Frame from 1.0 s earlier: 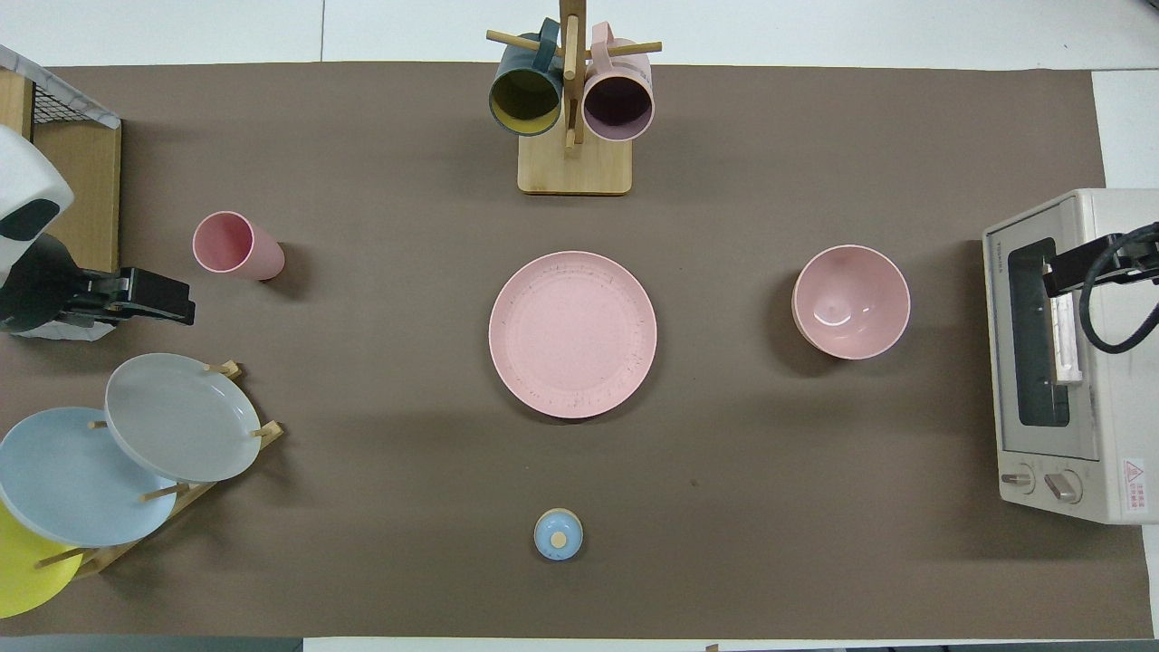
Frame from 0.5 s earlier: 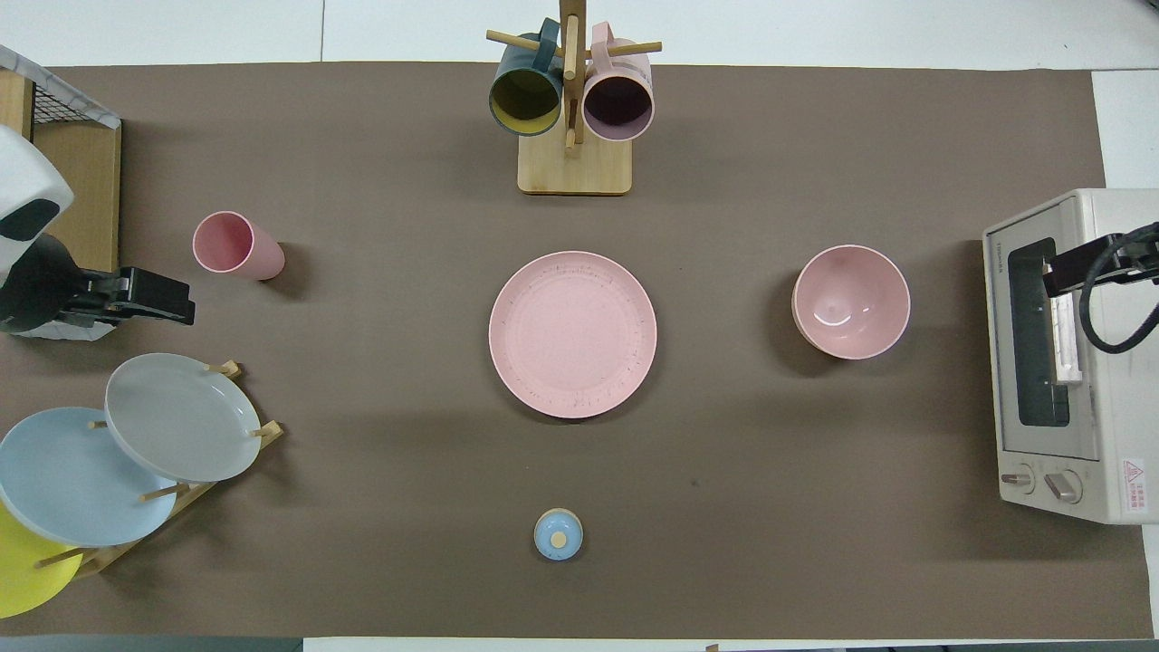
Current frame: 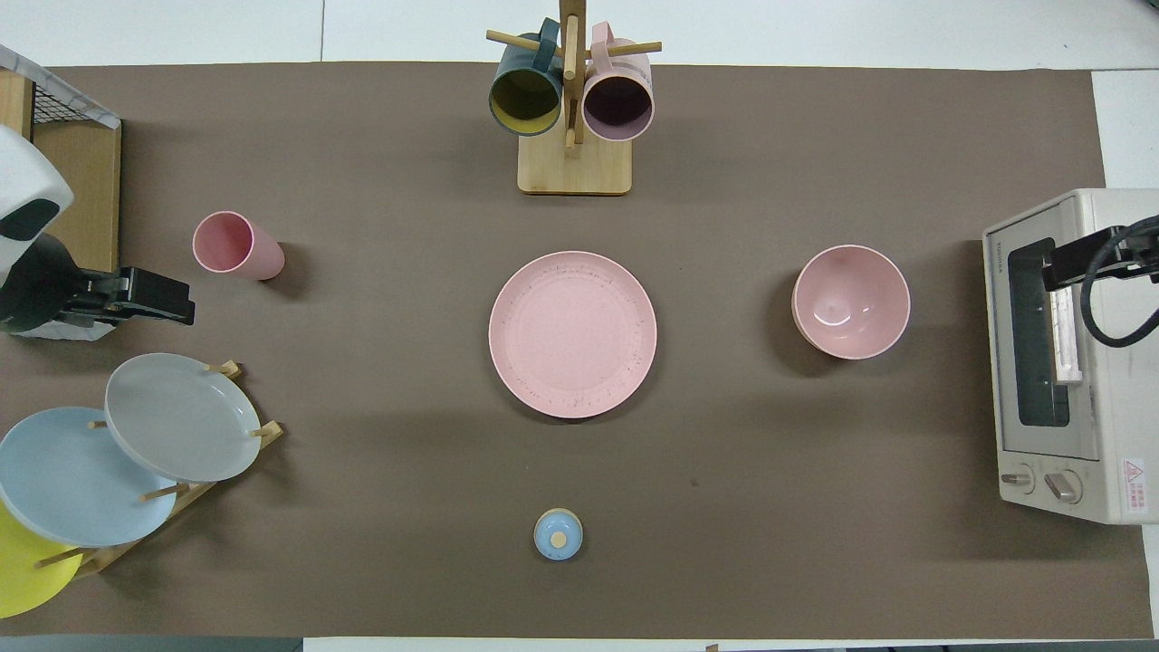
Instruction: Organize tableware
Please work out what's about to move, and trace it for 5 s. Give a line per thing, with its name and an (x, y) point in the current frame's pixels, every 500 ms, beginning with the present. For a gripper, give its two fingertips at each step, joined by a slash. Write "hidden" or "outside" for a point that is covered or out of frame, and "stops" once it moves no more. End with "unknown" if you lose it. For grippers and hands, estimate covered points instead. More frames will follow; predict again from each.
pink bowl: (851, 302) (851, 302) (851, 302) (851, 302) (851, 302) hidden (576, 319) (576, 320) (574, 327) hidden (574, 328)
robot's left gripper: (182, 311)/(87, 314) (182, 311)/(87, 314) (182, 311)/(87, 314) (182, 311)/(87, 314) (180, 311)/(86, 314) (177, 289)/(84, 293) (252, 240)/(179, 246) (271, 232)/(201, 237) (280, 234)/(213, 238) (278, 247)/(243, 249) (250, 231)/(247, 231)
robot's right gripper: (1092, 254)/(998, 263) (855, 260)/(783, 270) (816, 305)/(752, 316) (813, 315)/(776, 324) (789, 322)/(786, 323) (695, 302)/(691, 303) (519, 327)/(515, 328) (523, 322)/(520, 323) (524, 333)/(521, 334) (581, 300)/(540, 301) (890, 223)/(804, 233)

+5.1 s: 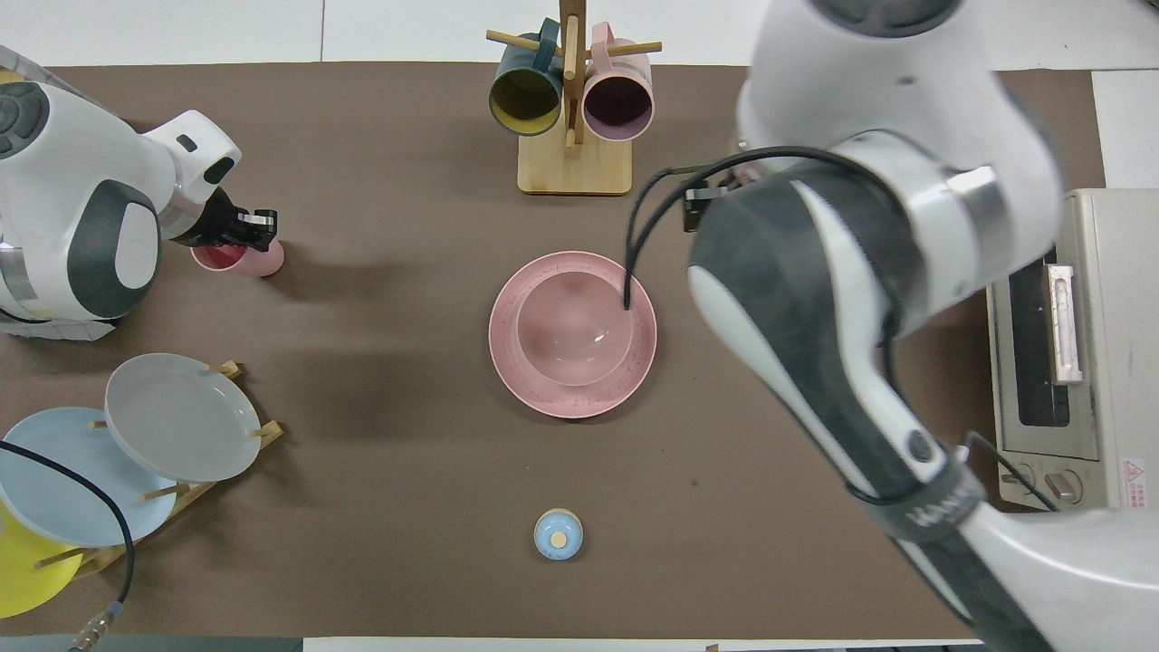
pink cup: (237, 244) (306, 245) (456, 292) hidden hidden hidden (572, 322) stops
robot's left gripper: (245, 224)/(241, 224) (344, 230)/(340, 231) (516, 277)/(512, 278) (588, 299)/(585, 300) (590, 303)/(587, 304) (589, 304)/(586, 306) (599, 277)/(544, 309) (400, 207)/(318, 247) (164, 254)/(66, 273) (196, 326)/(101, 334) (155, 295)/(52, 303)
robot's right gripper: (943, 224)/(844, 237) (1070, 255)/(972, 253) (1127, 279)/(1032, 278) (1134, 281)/(1038, 286) (1135, 286)/(1041, 294) (1150, 292)/(1055, 295) (1153, 302)/(1058, 304) (1155, 293)/(1059, 296) (1143, 289)/(1050, 292) stops

